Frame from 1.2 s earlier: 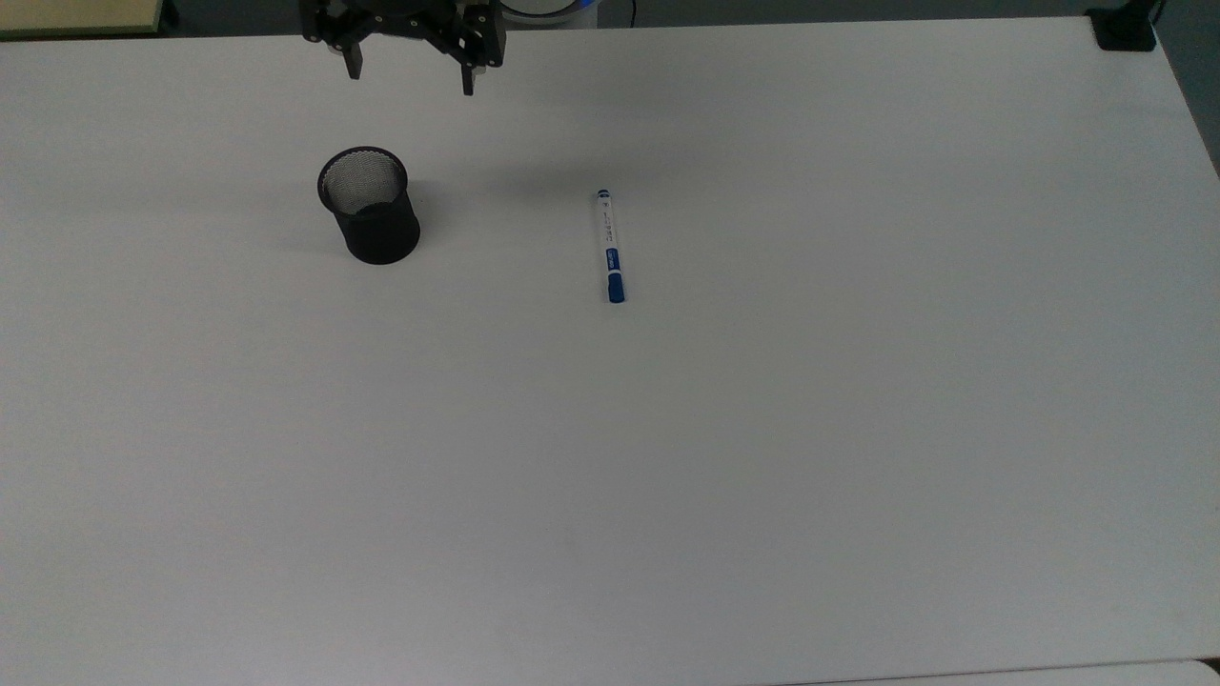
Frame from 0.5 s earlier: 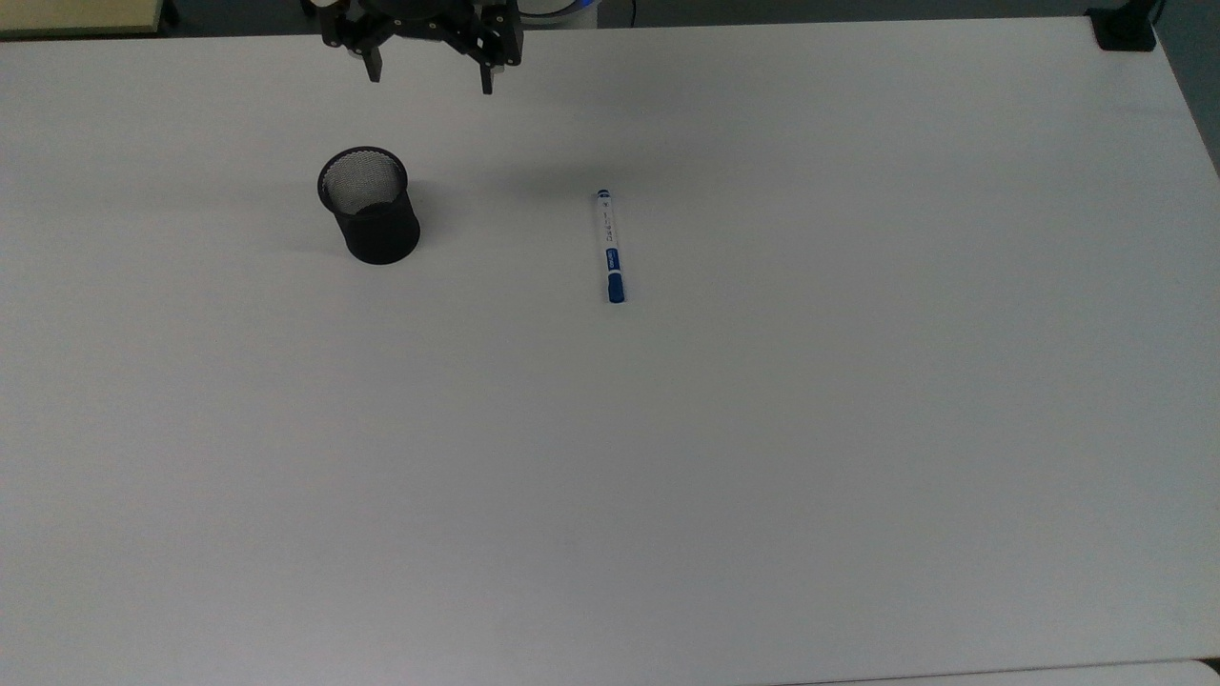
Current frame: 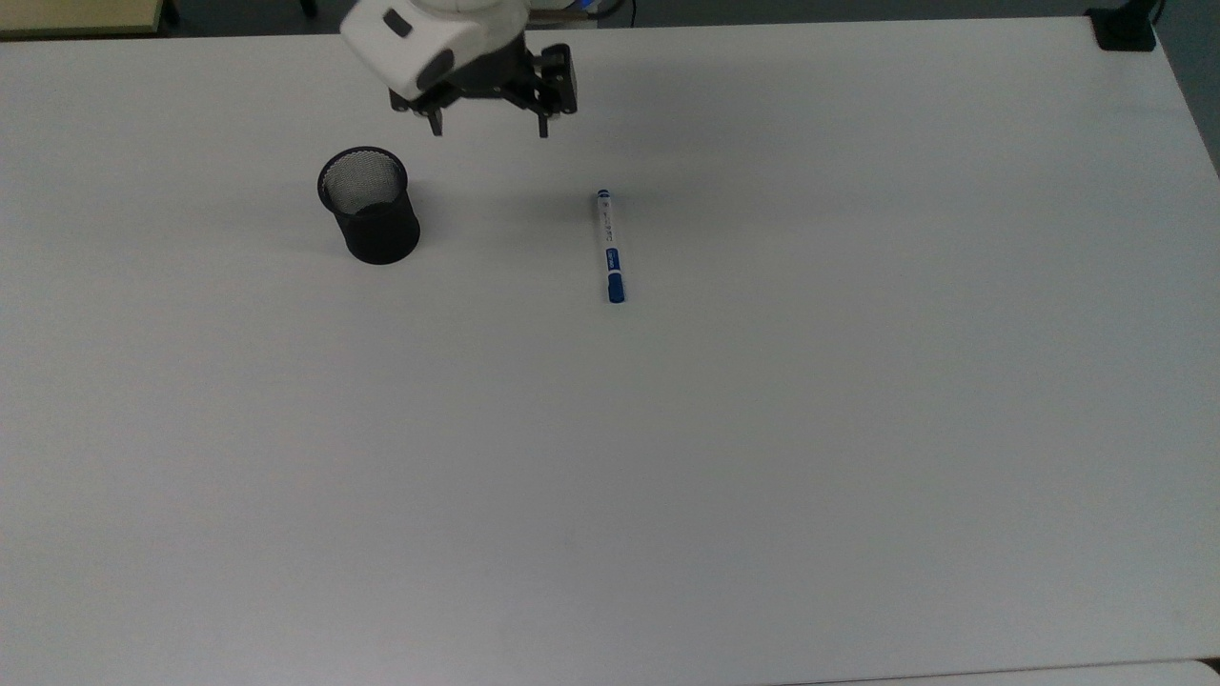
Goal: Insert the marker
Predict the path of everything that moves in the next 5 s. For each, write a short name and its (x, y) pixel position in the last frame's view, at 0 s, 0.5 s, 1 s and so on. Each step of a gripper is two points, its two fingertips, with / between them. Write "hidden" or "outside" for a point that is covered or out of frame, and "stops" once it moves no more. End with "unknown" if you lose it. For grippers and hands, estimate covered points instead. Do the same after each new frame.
blue and white marker: (610, 246) (610, 246) hidden hidden (612, 248) (541, 211) (447, 179) (388, 193) (361, 195) (347, 195) (359, 206)
gripper: (440, 126)/(537, 127) (527, 214)/(611, 206) (573, 254)/(638, 243) (589, 286)/(634, 283) (602, 289)/(618, 289) (553, 252)/(572, 253) (434, 199)/(455, 201) (361, 216)/(381, 219) (330, 214)/(348, 218) (318, 214)/(336, 217) (304, 207)/(354, 217)

